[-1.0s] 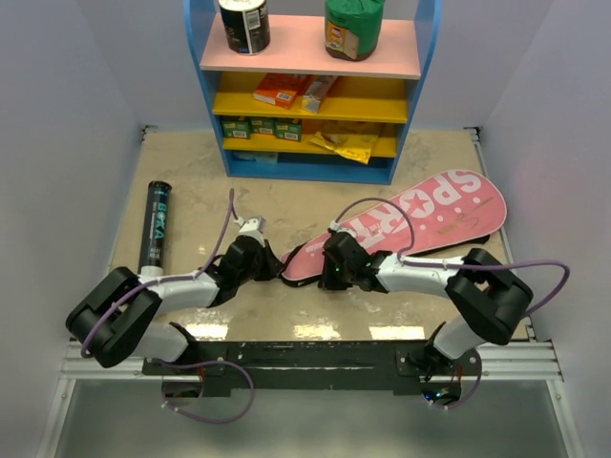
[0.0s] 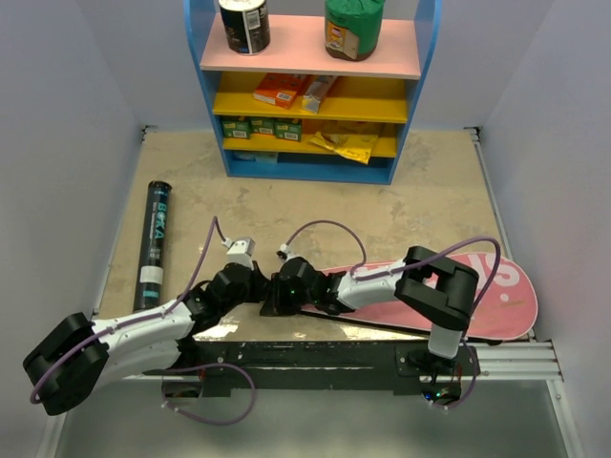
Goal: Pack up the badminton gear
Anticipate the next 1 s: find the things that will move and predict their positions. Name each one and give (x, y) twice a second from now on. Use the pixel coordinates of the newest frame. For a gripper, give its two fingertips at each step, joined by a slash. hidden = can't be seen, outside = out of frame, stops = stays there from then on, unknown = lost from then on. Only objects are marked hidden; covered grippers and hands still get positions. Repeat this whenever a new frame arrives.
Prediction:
pink racket bag: (437, 297) (430, 291) (426, 290)
robot's left gripper: (271, 285)/(272, 285) (273, 283)/(277, 283) (252, 250)/(284, 253)
robot's right gripper: (261, 311)/(265, 311) (269, 300)/(295, 296) (289, 270)/(322, 262)

